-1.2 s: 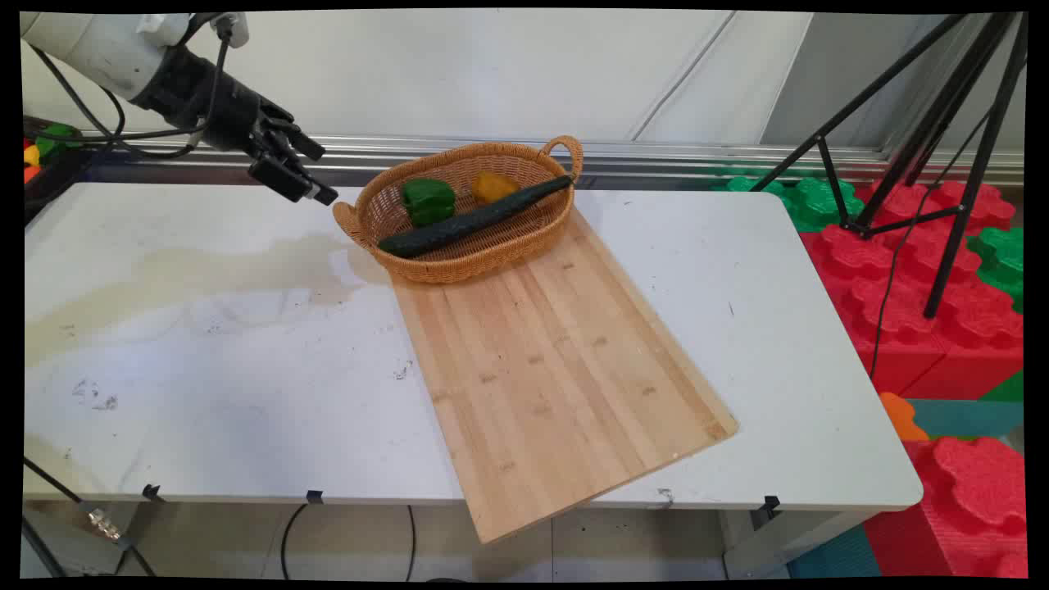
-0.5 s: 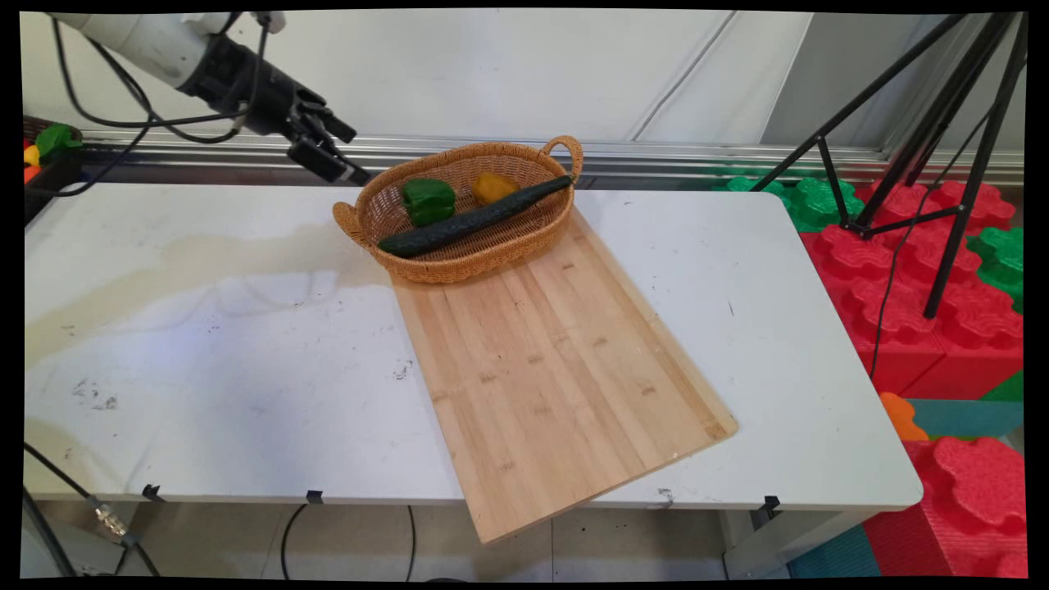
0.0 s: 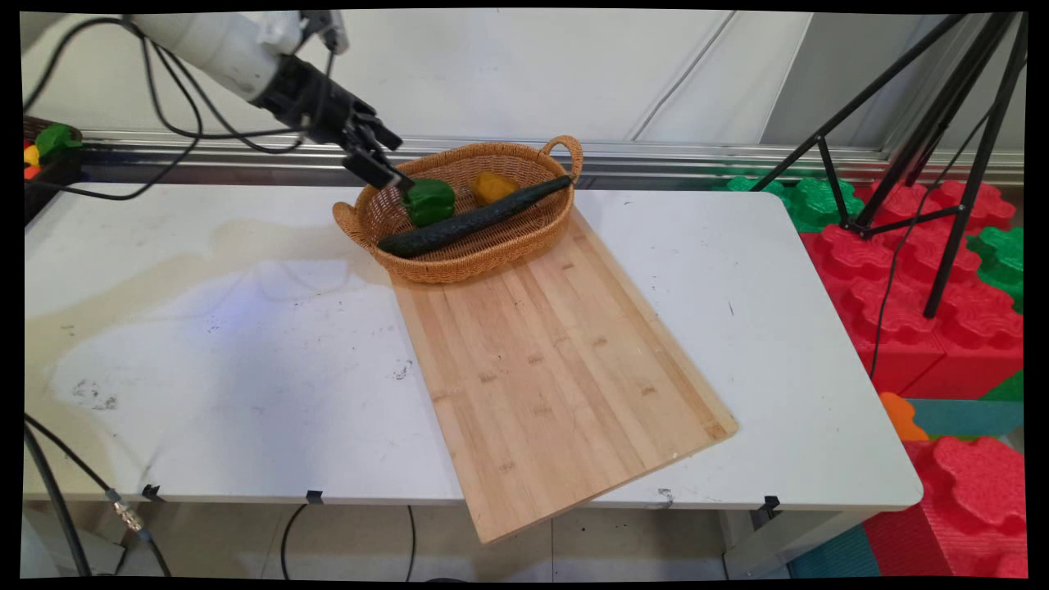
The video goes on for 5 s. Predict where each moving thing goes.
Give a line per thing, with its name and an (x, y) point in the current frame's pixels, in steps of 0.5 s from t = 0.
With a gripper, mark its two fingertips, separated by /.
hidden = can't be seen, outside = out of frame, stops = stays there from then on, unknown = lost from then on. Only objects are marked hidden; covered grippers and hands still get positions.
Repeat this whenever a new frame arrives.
dark green cucumber: (472, 220) (472, 220) (472, 220) (472, 220) (473, 221) (473, 219) (471, 211) (465, 187) (458, 160) (453, 160) (457, 189)
black robot gripper: (410, 185)/(398, 144) (443, 205)/(434, 166) (460, 226)/(452, 188) (470, 240)/(464, 203) (474, 239)/(469, 212) (474, 231)/(469, 213) (472, 223)/(467, 205) (466, 198)/(461, 180) (458, 171)/(453, 153) (453, 173)/(448, 154) (457, 202)/(452, 183)

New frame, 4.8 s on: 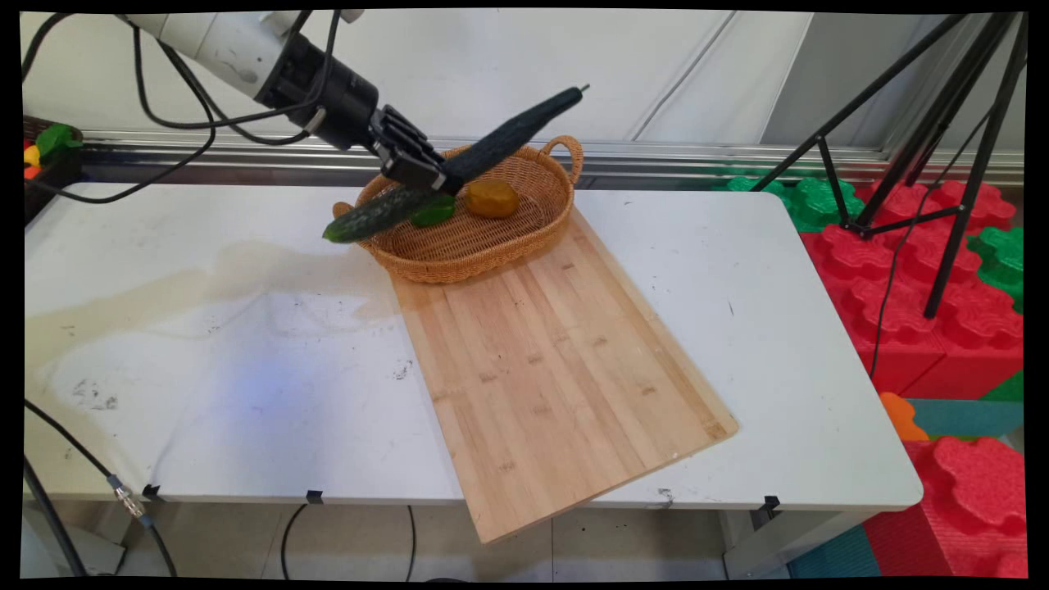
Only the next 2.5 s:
dark green cucumber: (451, 172) (469, 221) (490, 275) (511, 321) (525, 345) (533, 357)
black robot gripper: (451, 185)/(446, 166) (470, 234)/(466, 215) (493, 288)/(488, 268) (514, 334)/(509, 315) (531, 358)/(526, 338) (539, 370)/(534, 351)

